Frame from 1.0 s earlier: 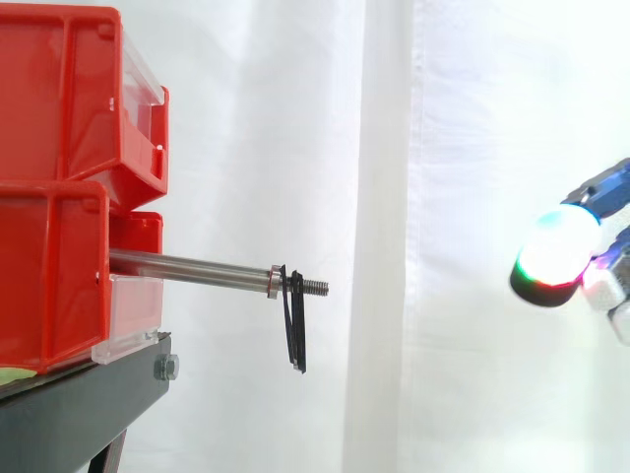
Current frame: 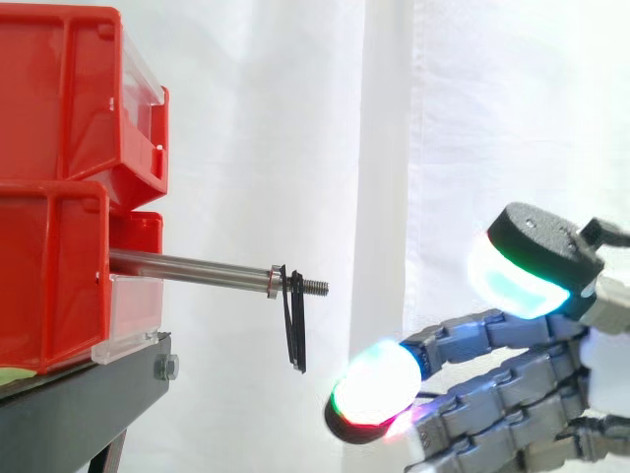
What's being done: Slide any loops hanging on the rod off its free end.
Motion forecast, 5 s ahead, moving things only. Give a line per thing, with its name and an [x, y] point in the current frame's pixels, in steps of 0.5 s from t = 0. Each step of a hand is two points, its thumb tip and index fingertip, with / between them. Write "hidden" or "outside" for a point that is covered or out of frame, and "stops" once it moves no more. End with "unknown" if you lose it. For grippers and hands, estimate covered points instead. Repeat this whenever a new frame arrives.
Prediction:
black rubber band: [291, 315] [291, 315] [291, 315] [291, 315] [291, 315] [291, 315] [291, 315] [291, 315] [290, 315] [286, 317] [296, 303]
five-fingered robot hand: [482, 264]/[358, 407] [418, 308]/[286, 440] [355, 350]/[219, 468] [316, 364]/[176, 460] [332, 303]/[162, 407] [331, 315]/[184, 415] [330, 326]/[212, 419] [322, 345]/[236, 422] [311, 318]/[230, 394] [295, 324]/[230, 382] [309, 302]/[249, 360]

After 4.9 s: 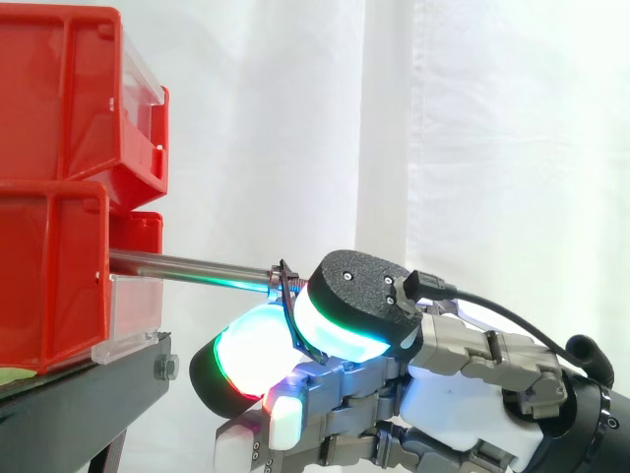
black rubber band: [294, 308] [303, 282] [419, 321] [454, 334] [473, 342] [479, 337] [490, 361] [489, 370] [481, 366] [474, 363] [475, 363]
black rubber band: [302, 318] [313, 290] [433, 330] [470, 338] [515, 398] hidden hidden hidden hidden hidden hidden
five-fingered robot hand: [305, 309]/[244, 367] [325, 273]/[268, 335] [443, 315]/[396, 378] [469, 299]/[438, 387] [497, 329]/[450, 388] [496, 339]/[462, 393] [507, 366]/[479, 418] [508, 366]/[487, 424] [496, 351]/[481, 413] [488, 338]/[477, 404] [490, 339]/[478, 404]

